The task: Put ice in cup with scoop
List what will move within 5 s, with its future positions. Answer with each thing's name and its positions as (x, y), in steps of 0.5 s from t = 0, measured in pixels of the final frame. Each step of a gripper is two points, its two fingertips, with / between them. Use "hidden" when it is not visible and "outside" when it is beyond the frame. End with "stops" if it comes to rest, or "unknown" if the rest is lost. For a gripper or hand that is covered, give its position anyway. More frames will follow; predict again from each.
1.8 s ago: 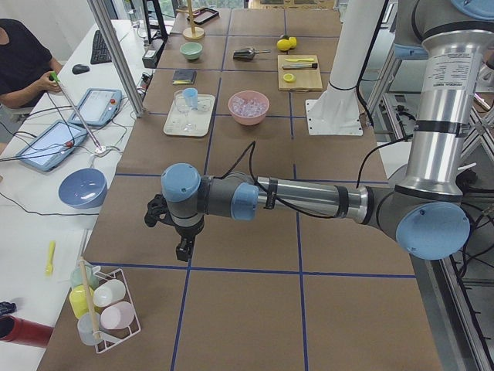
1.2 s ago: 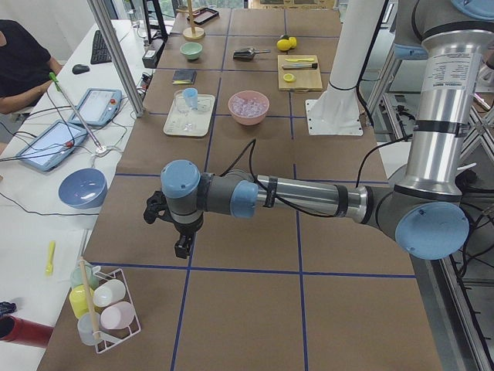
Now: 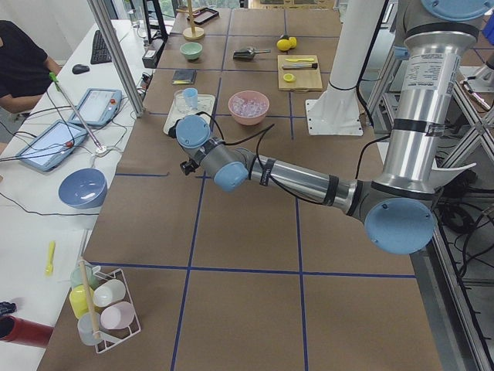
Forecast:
metal scoop: (247, 53) (247, 53) (247, 53) (247, 53) (247, 53) (247, 53) (245, 50) (240, 44) (235, 38) (230, 34) (228, 34)
robot's left gripper: (193, 171)/(214, 155) (200, 161)/(222, 152) (199, 156)/(221, 149) (202, 157)/(224, 150) (204, 158)/(225, 151) (204, 158)/(225, 151) (203, 157)/(225, 150) (200, 151)/(221, 146) (199, 146)/(221, 140) stops
robot's right gripper: (242, 7)/(241, 3) (243, 15)/(242, 11) (246, 30)/(248, 25) (258, 43)/(260, 37) (262, 52)/(263, 45) (264, 56)/(265, 49) (265, 57)/(265, 53) (262, 53)/(262, 51) (254, 41)/(253, 40) (248, 37)/(246, 36) (244, 36)/(242, 35)

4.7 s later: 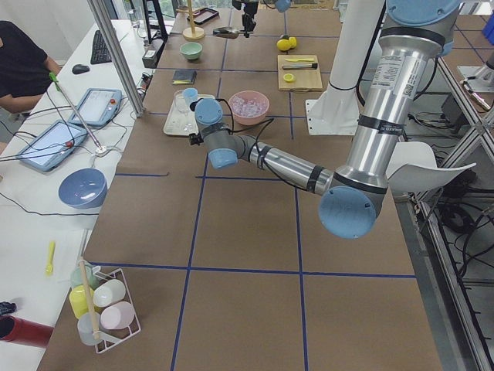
metal scoop: (228, 32) (227, 35) (226, 38) (227, 42) (232, 49) (238, 57) (242, 62) (245, 66) (245, 68) (245, 71) (243, 73)
robot's left gripper: (199, 143)/(221, 137) (200, 143)/(221, 137) (205, 140)/(226, 134) (216, 134)/(236, 129) (225, 125)/(243, 123) (233, 127)/(252, 125) (240, 127)/(258, 125) stops
robot's right gripper: (246, 36)/(244, 35) (244, 38)/(242, 36) (238, 37)/(235, 35) (240, 38)/(237, 37) (247, 44)/(244, 43) (249, 46)/(246, 45) (252, 46)/(248, 45) (253, 50)/(249, 49) (252, 48)/(248, 47) (251, 48)/(247, 48) (247, 50)/(243, 50)

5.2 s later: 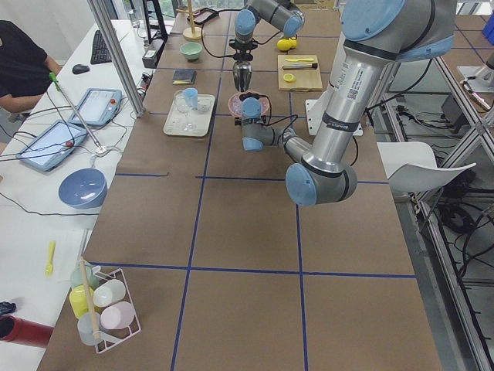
metal scoop: (242, 74) (243, 77) (244, 79) (245, 82) (249, 87) (249, 90) (249, 92) (248, 94) (247, 97) stops
robot's right gripper: (245, 50)/(242, 50) (244, 50)/(240, 50) (243, 52)/(239, 52) (247, 54)/(243, 55) (249, 56)/(245, 57) (248, 61)/(244, 62) (247, 65)/(243, 65) (246, 70)/(242, 71) (245, 76)/(241, 77) (245, 79)/(241, 79) (245, 83)/(242, 83)

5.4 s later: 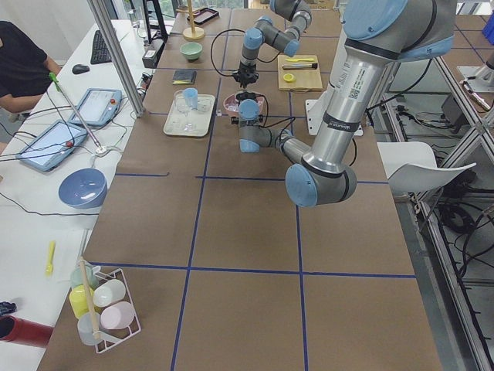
metal scoop: (244, 99) (244, 97) (244, 95) (241, 90) (237, 82) (228, 70) (220, 59) (216, 57) (212, 55) (209, 55) (208, 63)
clear ice cubes: hidden hidden (244, 94) (241, 91) (236, 84) (227, 71) (218, 61) (214, 58) (211, 56) (207, 56) (206, 64)
robot's left gripper: (238, 122)/(255, 121) (237, 122)/(254, 121) (237, 122)/(253, 121) (235, 121)/(253, 120) (229, 128)/(247, 126) (222, 133)/(241, 131) (204, 137)/(223, 132) (193, 150)/(210, 143) (188, 156)/(205, 144) (182, 165)/(196, 152) (178, 177)/(191, 163)
robot's right gripper: (245, 86)/(242, 86) (246, 88)/(242, 88) (246, 87)/(243, 87) (245, 82)/(242, 82) (241, 75)/(237, 74) (238, 67)/(234, 66) (234, 56)/(230, 55) (232, 53)/(229, 52) (231, 52)/(229, 51) (230, 54)/(228, 52) (229, 60)/(227, 58)

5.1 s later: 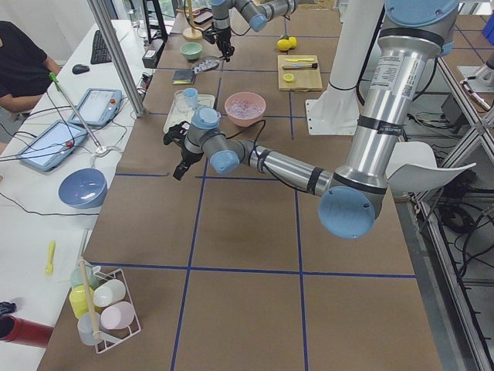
metal scoop: (208, 64) (206, 70) (204, 75) (203, 74) (202, 72) (201, 71) (200, 70) (200, 69) (202, 64) (205, 56) (208, 48)
clear ice cubes: (206, 65) (204, 71) (202, 76) (201, 75) (200, 74) (199, 74) (195, 82) (192, 91) (190, 94) stops
robot's left gripper: (178, 178)/(191, 163) (175, 183)/(187, 168) (172, 189)/(185, 174) stops
robot's right gripper: (229, 61)/(226, 59) (228, 66)/(226, 64) (226, 69)/(223, 67) (223, 66)/(221, 64) (221, 62)/(219, 60) (219, 56)/(216, 54) (218, 52)/(215, 51) (217, 49)/(214, 48) (216, 45)/(213, 43) (217, 43)/(213, 41) (224, 33)/(221, 32)

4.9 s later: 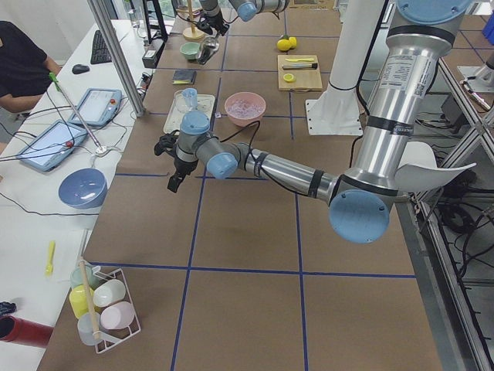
metal scoop: (208, 49) (208, 37) (211, 29) (219, 29) (232, 36) (244, 48) (248, 54) stops
robot's left gripper: (174, 191)/(187, 175) (173, 188)/(186, 172) (172, 187)/(185, 170) (172, 183)/(185, 166) (172, 182)/(185, 165) (173, 183)/(186, 167) (173, 184)/(186, 167) (173, 183)/(186, 167) (174, 186)/(187, 169) (172, 201)/(185, 183) (182, 240)/(194, 217)
robot's right gripper: (224, 35)/(221, 34) (228, 22)/(225, 20) (230, 22)/(229, 19) (241, 29)/(241, 27) (255, 41)/(255, 39) (265, 52)/(265, 50) (267, 55)/(267, 53) (267, 57)/(268, 51) (261, 51)/(262, 42) (247, 29)/(247, 21) (246, 15)/(245, 9)

